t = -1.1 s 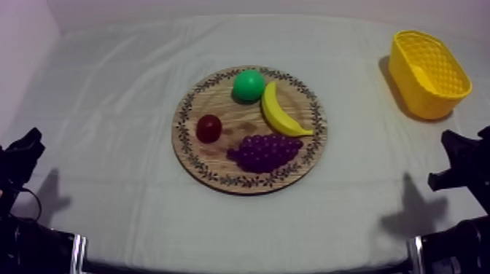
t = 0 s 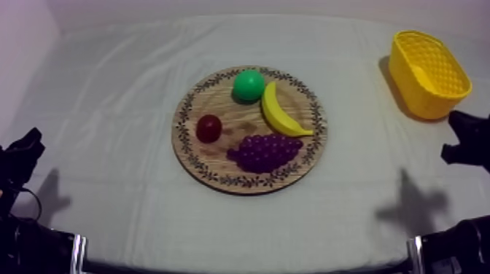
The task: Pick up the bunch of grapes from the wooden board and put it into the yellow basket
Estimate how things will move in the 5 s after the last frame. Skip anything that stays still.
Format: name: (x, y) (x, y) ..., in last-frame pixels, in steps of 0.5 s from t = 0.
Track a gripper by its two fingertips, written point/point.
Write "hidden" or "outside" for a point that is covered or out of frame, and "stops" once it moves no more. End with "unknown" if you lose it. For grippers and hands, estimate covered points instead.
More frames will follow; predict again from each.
purple grape bunch: (265, 153) (265, 153) (265, 153) (265, 153) (265, 153) (265, 153) (265, 153) (265, 153) (265, 153) (271, 145) (309, 55)
robot's right gripper: (462, 121)/(462, 121) (464, 59)/(464, 58) (438, 7)/(438, 6) (371, 8)/(371, 8) (329, 54)/(331, 45) (313, 84)/(324, 29) (297, 120)/(304, 67) (281, 144)/(288, 98) (274, 164)/(279, 120) (277, 157)/(281, 125) (310, 76)/(324, 48)

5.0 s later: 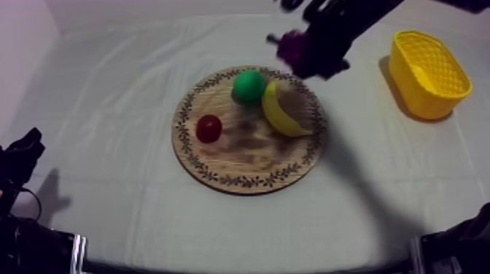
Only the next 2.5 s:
purple grape bunch: (309, 55) (393, 8) (410, 47) (419, 71) (418, 75) (417, 79)
robot's right gripper: (310, 76)/(324, 48) (382, 25)/(403, 12) (417, 36)/(442, 32) (426, 28)/(460, 27) (455, 16)/(477, 16) (466, 52)/(469, 51)

